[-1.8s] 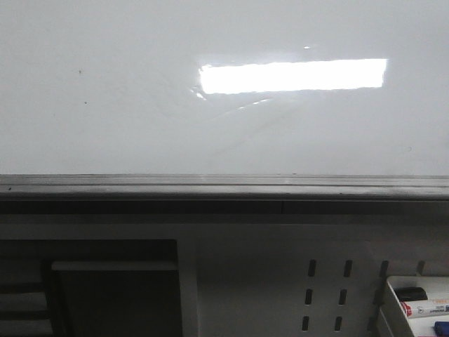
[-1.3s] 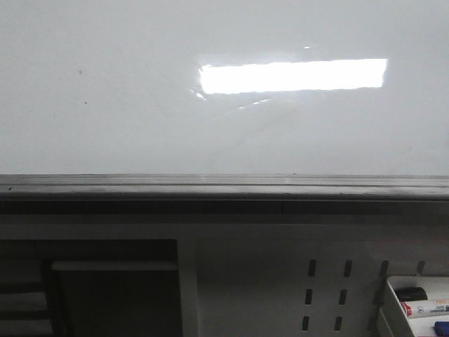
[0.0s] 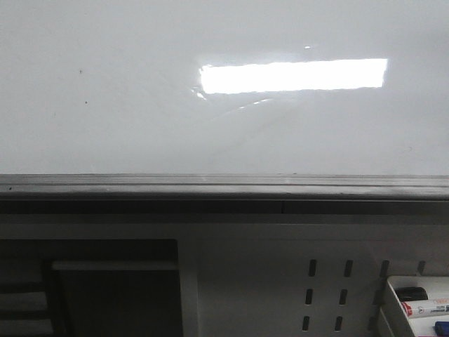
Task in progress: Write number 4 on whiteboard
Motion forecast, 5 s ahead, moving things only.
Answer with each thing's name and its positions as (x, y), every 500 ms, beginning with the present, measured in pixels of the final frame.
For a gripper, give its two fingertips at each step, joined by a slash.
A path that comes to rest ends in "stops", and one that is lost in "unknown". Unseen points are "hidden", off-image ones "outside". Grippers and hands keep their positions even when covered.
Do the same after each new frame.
black marker wrapped in tape: hidden hidden hidden hidden hidden hidden hidden (2, 29) (78, 44) (178, 63) (171, 61)
right gripper: outside outside outside outside outside outside outside outside outside (309, 16)/(326, 15) (198, 74)/(214, 59)

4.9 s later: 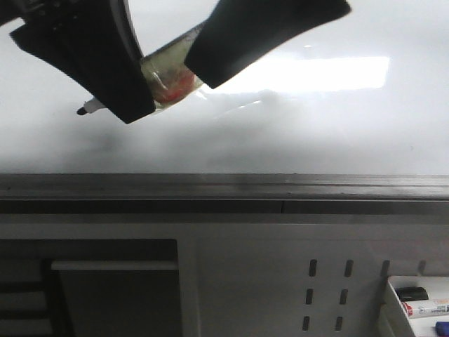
black marker wrapped in tape: (171, 61) (172, 60) (177, 51) (205, 8) (288, 44) (259, 36) (226, 51) (254, 65) (259, 83) (234, 44) (226, 10)
left gripper: (141, 117)/(147, 95) (141, 115)/(147, 94) (130, 101)/(137, 82) (76, 35)/(83, 22) outside outside outside outside outside (20, 44)/(21, 18) (98, 60)/(99, 32)
right gripper: (199, 76)/(214, 60) (195, 68)/(213, 58) (199, 53)/(218, 47) (233, 7)/(251, 1) (300, 36)/(322, 41) (266, 26)/(291, 31) (229, 42)/(252, 47) (257, 55)/(280, 61) (264, 71)/(287, 76) outside outside

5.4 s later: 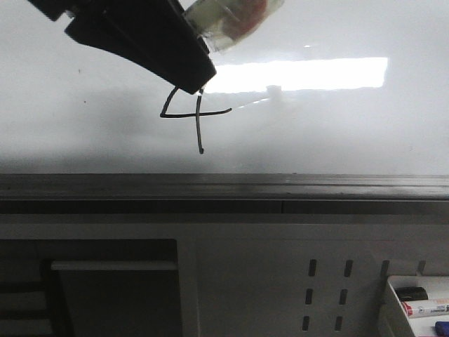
black marker wrapped in tape: (227, 11) (231, 14) (232, 15) (202, 20) (17, 33) (0, 53) (0, 53) (1, 66) (3, 83) stops
left gripper: (203, 83)/(203, 51) (207, 65)/(203, 44) (207, 66)/(203, 45) (175, 69)/(174, 48) (8, 77)/(8, 60) outside outside outside outside outside outside

